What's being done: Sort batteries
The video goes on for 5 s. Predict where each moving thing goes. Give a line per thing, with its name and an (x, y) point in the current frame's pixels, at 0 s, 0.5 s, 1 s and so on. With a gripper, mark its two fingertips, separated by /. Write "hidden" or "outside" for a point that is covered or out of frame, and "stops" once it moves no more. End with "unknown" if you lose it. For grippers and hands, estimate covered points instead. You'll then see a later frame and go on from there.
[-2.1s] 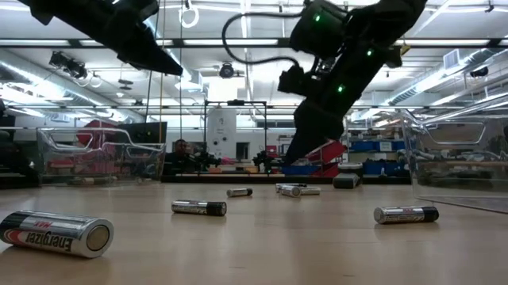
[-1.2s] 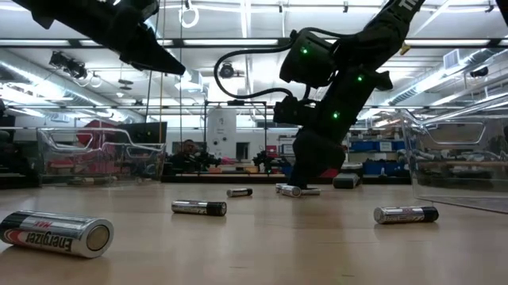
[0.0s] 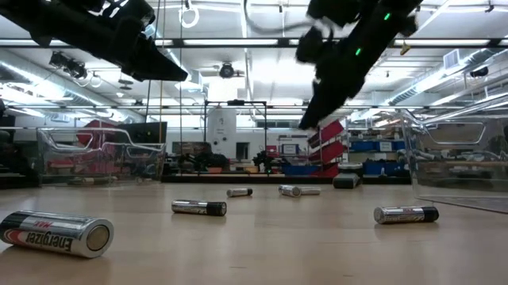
silver and black battery: (312, 126) (392, 65) (500, 120) (486, 169) (487, 191) stops
robot's left gripper: (186, 78)/(187, 76) (186, 78)/(186, 76) (186, 78)/(186, 76) (186, 78)/(186, 76) (186, 78)/(186, 77) (190, 89)/(189, 87) (214, 98)/(212, 95) (228, 103)/(229, 100) (230, 153)/(233, 153) (233, 180)/(237, 180) (230, 181)/(236, 182)
robot's right gripper: (302, 126)/(303, 126) (391, 66)/(390, 68) outside/(506, 100) (495, 164)/(488, 162) (493, 175)/(479, 169) (475, 114)/(463, 112) (408, 34)/(406, 36) (403, 24)/(401, 26) (398, 25)/(397, 27) (396, 24)/(396, 27) (393, 24)/(393, 27)

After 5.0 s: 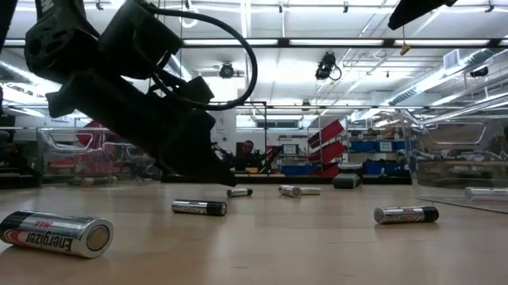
robot's left gripper: (230, 181)/(236, 182) (231, 180)/(237, 182) (230, 180)/(238, 181) (231, 186)/(241, 187) (228, 194)/(236, 197) (230, 197)/(230, 197) (234, 193)/(235, 193) (250, 116)/(250, 116) outside outside outside
robot's right gripper: (393, 24)/(393, 27) (391, 26)/(391, 28) (389, 28)/(389, 30) (387, 28)/(387, 30) (387, 27)/(387, 29) (388, 46)/(388, 48) (385, 52)/(385, 54) (366, 27)/(366, 30) outside outside outside

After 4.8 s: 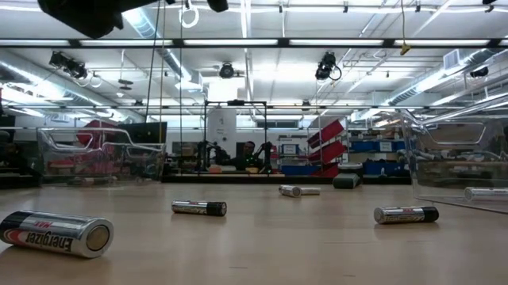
robot's left gripper: outside outside outside outside (304, 28)/(312, 18) (262, 63)/(268, 61) (243, 65)/(247, 65) (238, 75)/(240, 76) (220, 96)/(210, 95) (197, 117)/(172, 108) (190, 97)/(161, 83)
robot's right gripper: outside outside outside outside outside outside outside outside outside (415, 31)/(412, 40) outside

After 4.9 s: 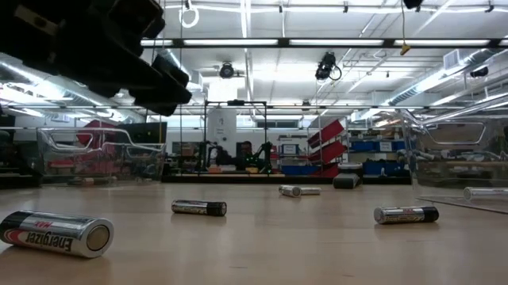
small silver and black battery: (199, 207) (199, 207) (202, 207) (204, 207) (210, 177) (244, 45) hidden hidden hidden hidden hidden
robot's left gripper: (189, 97)/(162, 83) (209, 148)/(180, 148) (211, 200)/(185, 205) (200, 210)/(195, 211) (199, 197)/(198, 197) (242, 50)/(242, 49) outside outside outside outside outside

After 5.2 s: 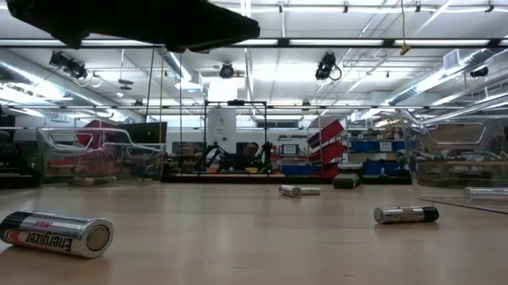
Energizer Max AA battery: (56, 234) (56, 234) (56, 234) (56, 234) (56, 234) (56, 234) (54, 235) (37, 238) (55, 235) (89, 231) (126, 216)
robot's left gripper: (259, 29)/(257, 26) (258, 36)/(256, 32) (259, 41)/(257, 38) (255, 65)/(252, 65) (207, 77)/(186, 68) (94, 112)/(30, 94) (71, 198)/outside (78, 226)/outside (90, 238)/(13, 246) (116, 236)/(59, 247) (107, 254)/(83, 259)
robot's right gripper: outside outside outside outside outside (430, 13)/(424, 24) outside/(411, 6) outside/(410, 3) outside stops

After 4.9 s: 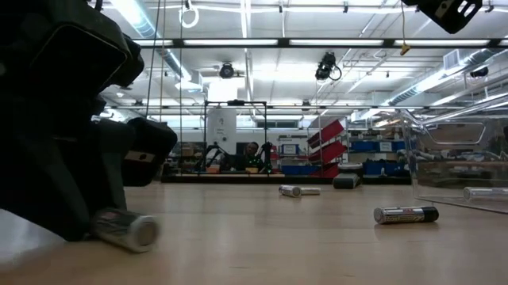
Energizer Max AA battery: (118, 228) (157, 170) (195, 111) (233, 53) (229, 68) (241, 26) (267, 20) (274, 19) (275, 17) (274, 17) (313, 10)
robot's left gripper: (113, 252)/(83, 259) (103, 246)/(84, 250) (152, 155)/(139, 157) (218, 60)/(215, 62) (216, 68)/(215, 70) (229, 35)/(228, 36) (255, 28)/(255, 28) (260, 26)/(260, 27) (260, 24)/(260, 25) (260, 26)/(260, 27) (253, 52)/(252, 54)
robot's right gripper: outside outside outside outside outside (284, 1)/(287, 11) (275, 2)/(280, 16) (277, 5)/(280, 16) (279, 12)/(281, 18) (280, 17)/(281, 20) (311, 2)/(311, 6)

